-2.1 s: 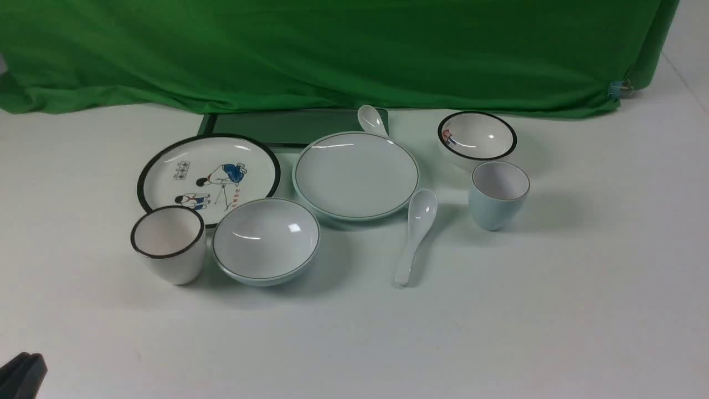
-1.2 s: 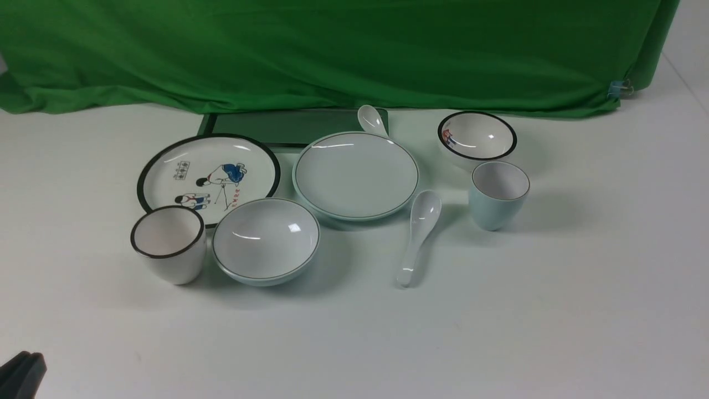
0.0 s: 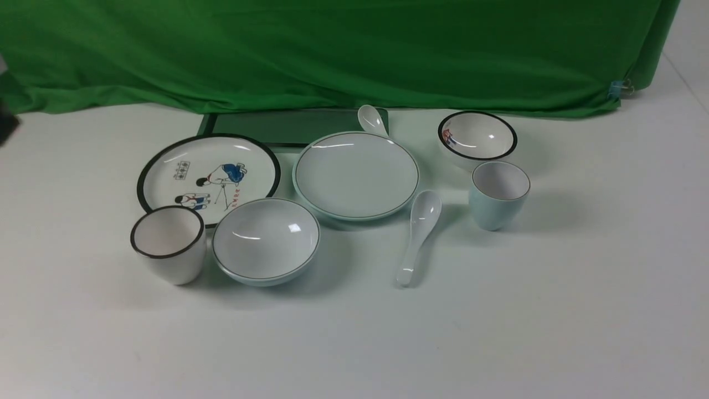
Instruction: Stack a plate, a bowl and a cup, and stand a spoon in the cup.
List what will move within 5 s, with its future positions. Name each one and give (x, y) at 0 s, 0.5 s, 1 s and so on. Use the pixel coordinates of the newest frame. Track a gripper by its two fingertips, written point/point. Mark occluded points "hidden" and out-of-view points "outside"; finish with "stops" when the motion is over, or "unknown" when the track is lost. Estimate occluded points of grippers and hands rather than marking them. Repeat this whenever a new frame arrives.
pale blue bowl: (266, 242) (264, 242) (264, 242) (327, 175) (353, 165) stops
pale blue cup: (498, 195) (498, 195) (498, 195) (498, 195) (498, 195) (487, 189) (471, 179) (397, 140) (370, 155) (354, 155) (340, 155)
robot's left gripper: outside (203, 162)/(218, 166) (242, 210)/(269, 226) (292, 176)/(294, 176) (325, 143)/(326, 143) (302, 124)/(333, 134) outside (115, 226)/(115, 226) (137, 261)/(137, 261) (139, 275)/(139, 275) (136, 268)/(136, 268)
robot's right gripper: outside (606, 218)/(607, 217) (570, 254)/(571, 253) (568, 250)/(569, 249) (547, 242)/(557, 237) (521, 168)/(558, 159) (510, 185)/(516, 183) (396, 113)/(401, 110) (382, 147)/(387, 145) (391, 145)/(413, 132) (448, 268)/(446, 237)

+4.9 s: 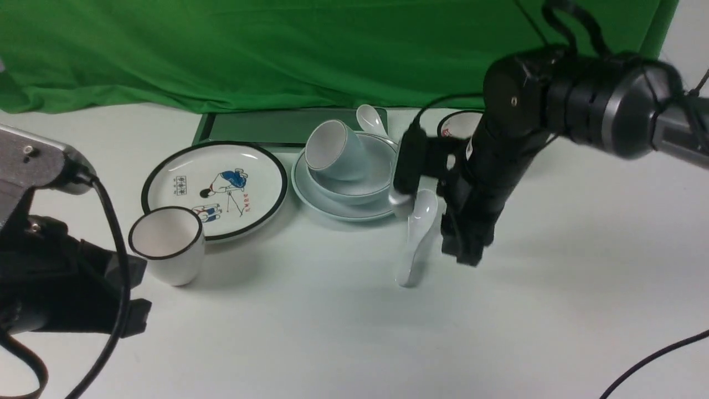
pale blue cup: (337, 151) (353, 168) (360, 164) (367, 161) (364, 158) (362, 161) (364, 160) (364, 159) (370, 149) (373, 145) (365, 148)
robot's left gripper: (136, 268)/(136, 268) (137, 255)/(138, 255) (138, 251)/(139, 251) (138, 251)/(139, 251) (138, 251)/(139, 251) (141, 250)/(141, 250) stops
robot's right gripper: (447, 248)/(450, 224) (389, 163)/(390, 162) (348, 171)/(348, 171) (364, 133)/(366, 131) (377, 151)/(391, 139) (338, 154)/(366, 151) (337, 140)/(353, 141) (348, 140)/(375, 143) (344, 133)/(359, 135) (358, 150)/(363, 148) (340, 152)/(355, 144)

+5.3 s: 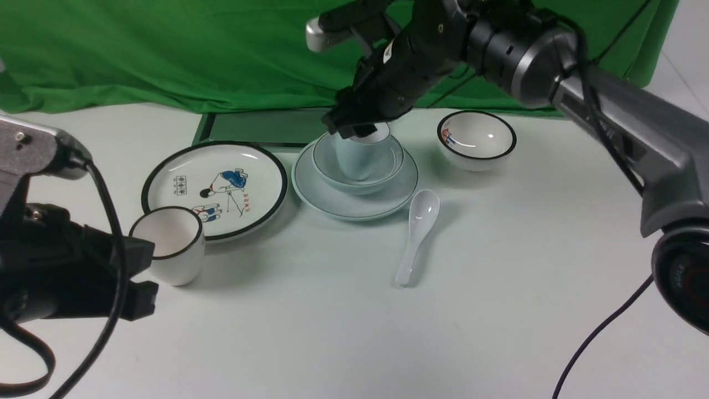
white ceramic spoon: (418, 235) (420, 237) (425, 237) (433, 232) (439, 224) (433, 225) (374, 136) (349, 103) (344, 114) (347, 121) (348, 122)
robot's left gripper: (145, 252)/(146, 252) (145, 252)/(146, 252) (145, 252)/(146, 252) (144, 257)/(145, 257) (147, 259)/(148, 259) (148, 259)/(149, 260) (148, 259)/(149, 259) (149, 255)/(150, 255) (149, 255)/(149, 255) (27, 211)/(28, 212) outside
robot's right gripper: (340, 130)/(362, 117) (432, 225)/(432, 224) (401, 219)/(402, 219) (475, 242)/(476, 242) (441, 248)/(442, 223) (427, 241)/(424, 220) (383, 180)/(385, 174) (345, 92)/(351, 90) (328, 106)/(342, 100) (429, 44)/(430, 43) (694, 131)/(696, 130)

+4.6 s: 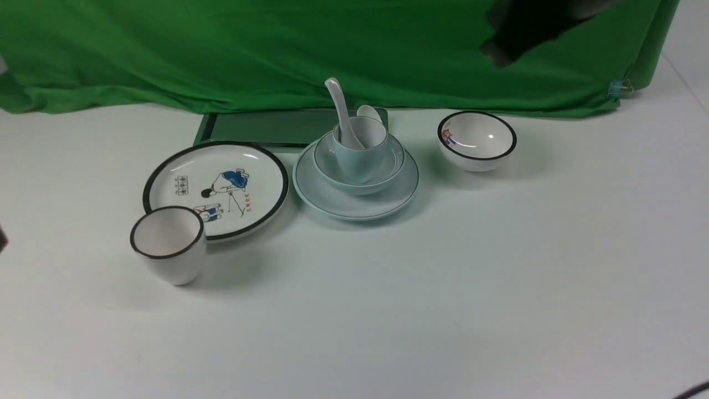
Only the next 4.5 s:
robot's left gripper: outside outside outside outside outside outside outside outside (50, 375)/(51, 375) (44, 364)/(45, 364)
robot's right gripper: (505, 16)/(506, 15) (676, 205)/(677, 204) (589, 327)/(590, 326) (587, 372)/(591, 368) (695, 387)/(702, 384) outside outside outside stops

